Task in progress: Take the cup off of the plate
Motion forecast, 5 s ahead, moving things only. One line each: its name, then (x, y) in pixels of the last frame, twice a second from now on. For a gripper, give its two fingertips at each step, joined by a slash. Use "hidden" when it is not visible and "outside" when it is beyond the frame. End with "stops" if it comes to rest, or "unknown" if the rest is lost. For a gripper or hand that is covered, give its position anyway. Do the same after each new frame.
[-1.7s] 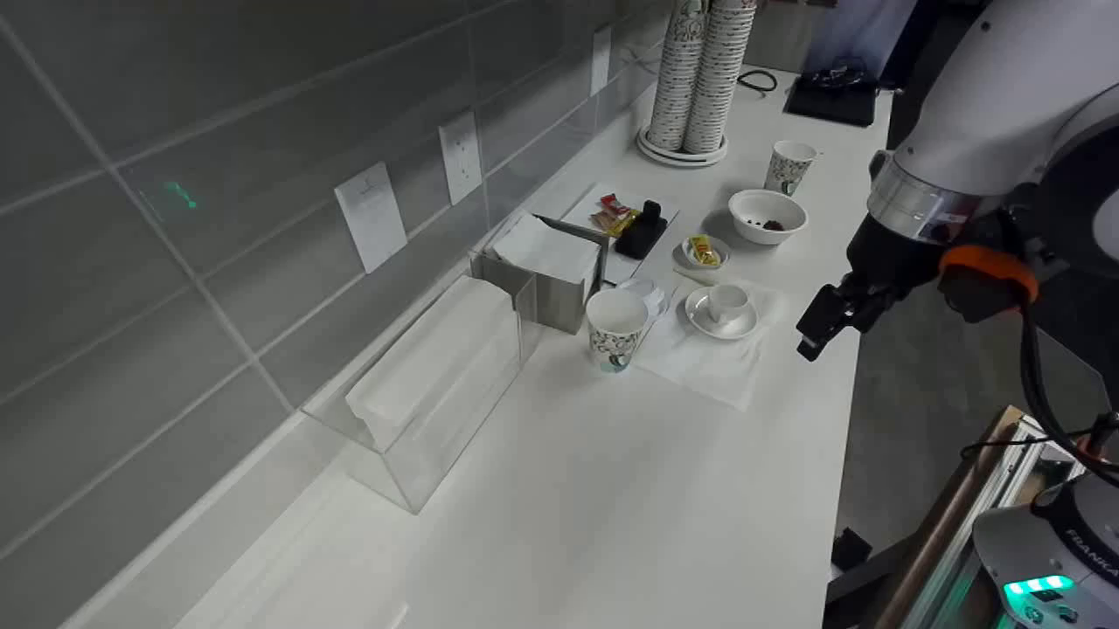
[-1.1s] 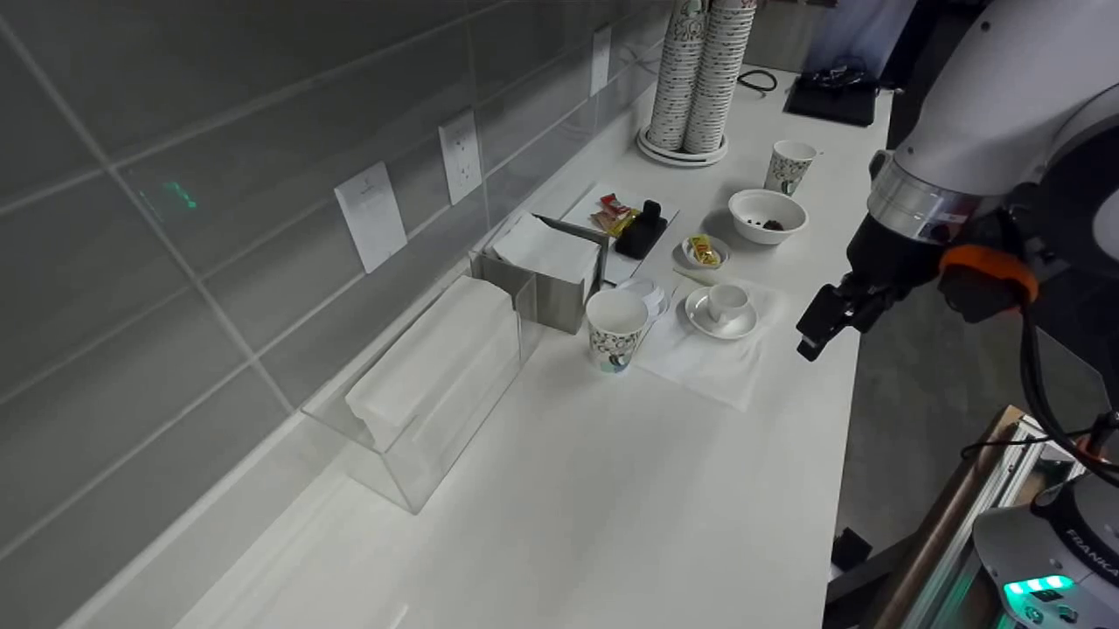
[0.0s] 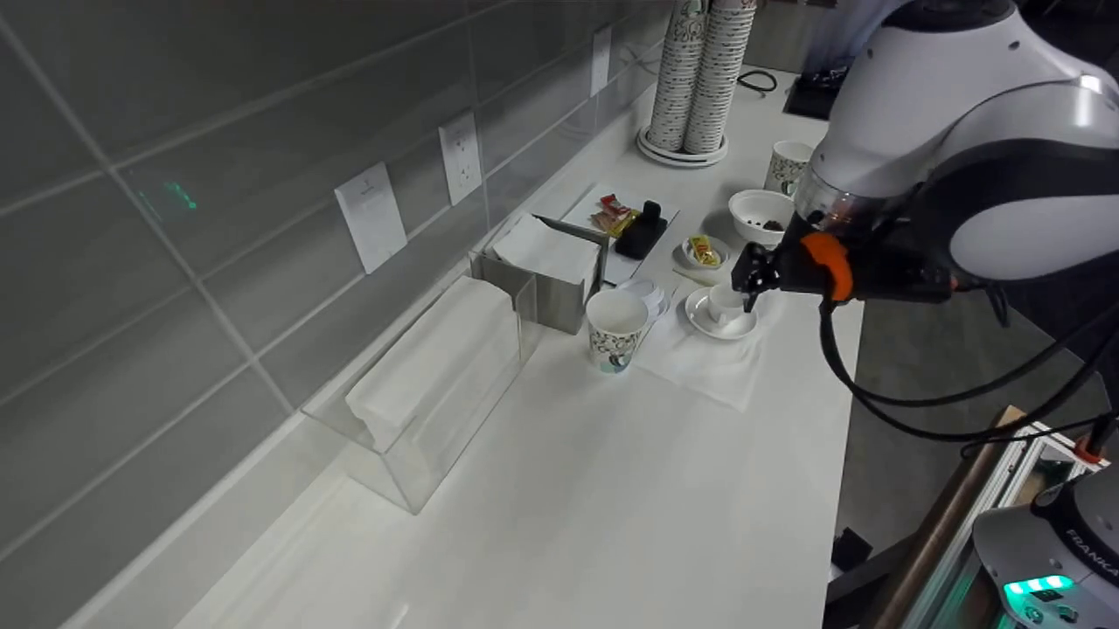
gripper: (819, 311)/(749, 305) (805, 314)/(739, 295) (782, 328)/(720, 309) (758, 319)/(707, 302) (738, 323)/(706, 312) (730, 324)/(705, 316) (727, 325)/(709, 319) (728, 325)/(711, 320) (725, 322)/(718, 320) (722, 318)/(716, 316) (724, 275)/(718, 272)

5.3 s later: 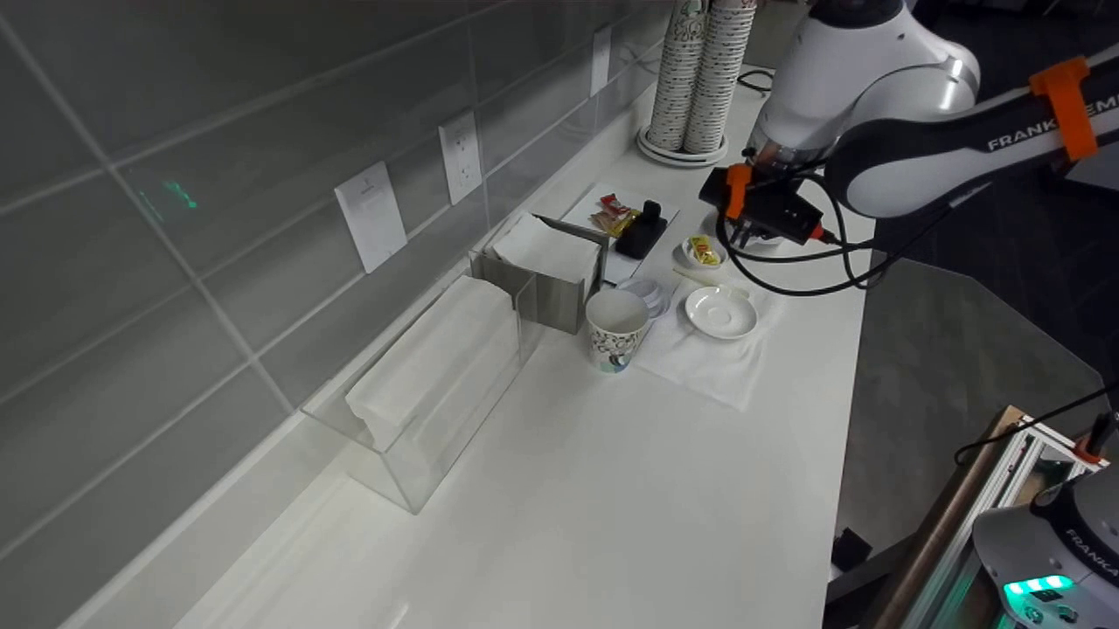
small white ceramic cup: (752, 229) (773, 216) (785, 232) (792, 248) (789, 253) (784, 256) (782, 257) (782, 257) (782, 257) (792, 254) (795, 253)
gripper: (742, 241)/(736, 238) (764, 231)/(759, 229) (783, 252)/(777, 249) (794, 263)/(789, 260) (792, 263)/(787, 260) (786, 262)/(781, 259) (784, 266)/(779, 263) (788, 270)/(773, 260) (792, 275)/(755, 252) (803, 253)/(751, 234) (869, 197)/(808, 195)

